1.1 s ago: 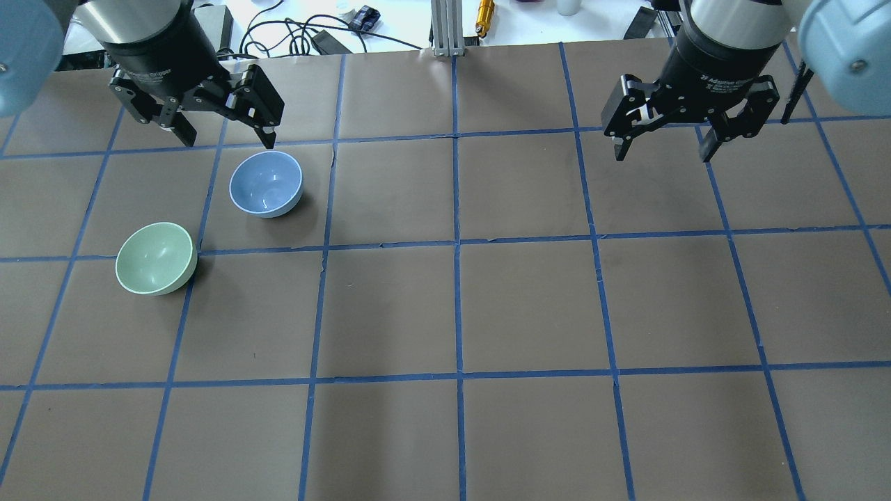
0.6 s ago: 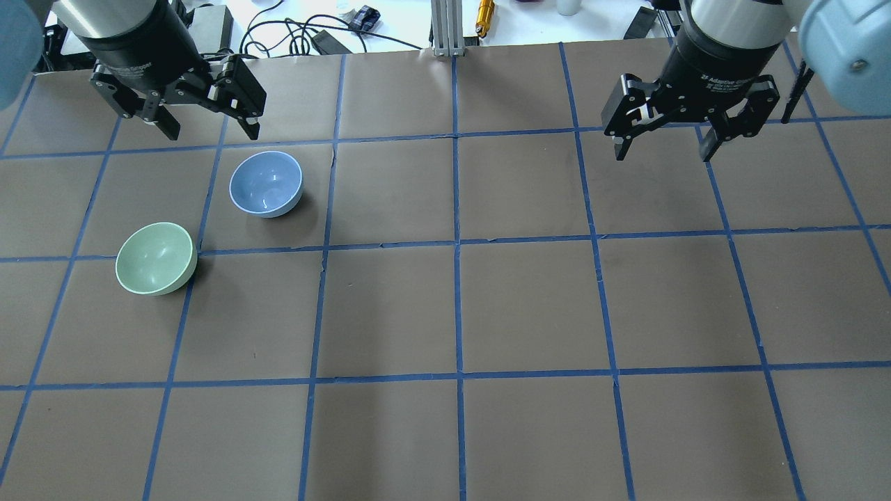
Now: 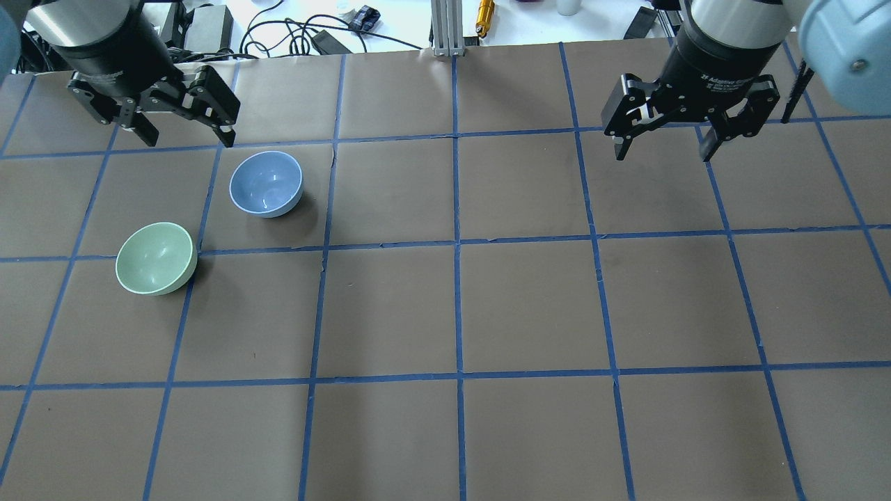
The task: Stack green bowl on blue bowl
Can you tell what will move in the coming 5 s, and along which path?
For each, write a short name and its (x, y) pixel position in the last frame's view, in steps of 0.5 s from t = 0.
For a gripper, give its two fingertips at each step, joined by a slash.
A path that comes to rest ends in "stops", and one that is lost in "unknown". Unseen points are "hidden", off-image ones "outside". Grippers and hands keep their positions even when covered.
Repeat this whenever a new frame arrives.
green bowl: (156, 259) (156, 259) (156, 259) (155, 259) (155, 260) (154, 260) (157, 244) (165, 210) (213, 182) (224, 168) (235, 164)
robot's left gripper: (139, 154)/(207, 152) (84, 188)/(143, 187) (68, 229)/(118, 229) (85, 247)/(131, 246) (99, 257)/(141, 256) (116, 264)/(133, 264) (121, 257)/(122, 257) (127, 214)/(129, 214) (181, 183)/(183, 183) (191, 171)/(193, 171) (207, 166)/(209, 166)

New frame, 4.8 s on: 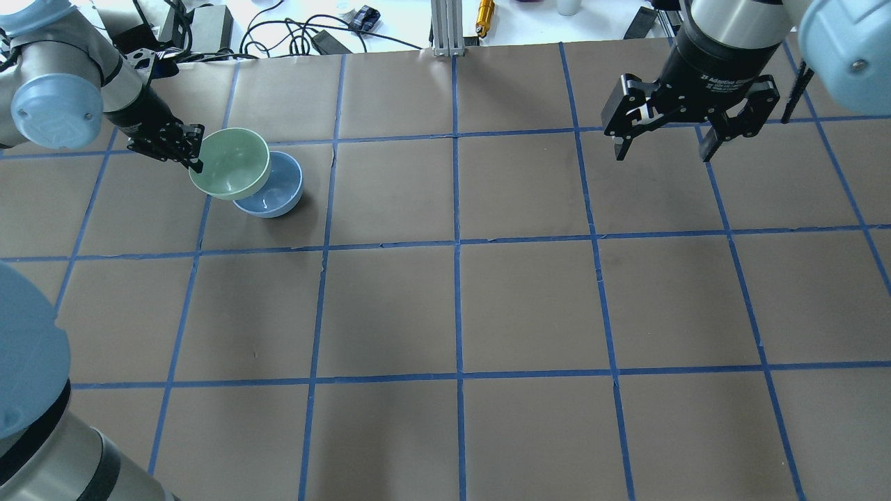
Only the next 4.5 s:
green bowl: (230, 164) (246, 163) (254, 166) (258, 174) (261, 179) stops
robot's left gripper: (202, 167)/(204, 167) (215, 167)/(217, 167) (224, 171)/(226, 171) (228, 180)/(230, 180) (213, 178)/(240, 176) (217, 155)/(254, 155) (229, 140)/(279, 141) (224, 160)/(286, 158) (199, 168)/(269, 165) (196, 165)/(267, 161)

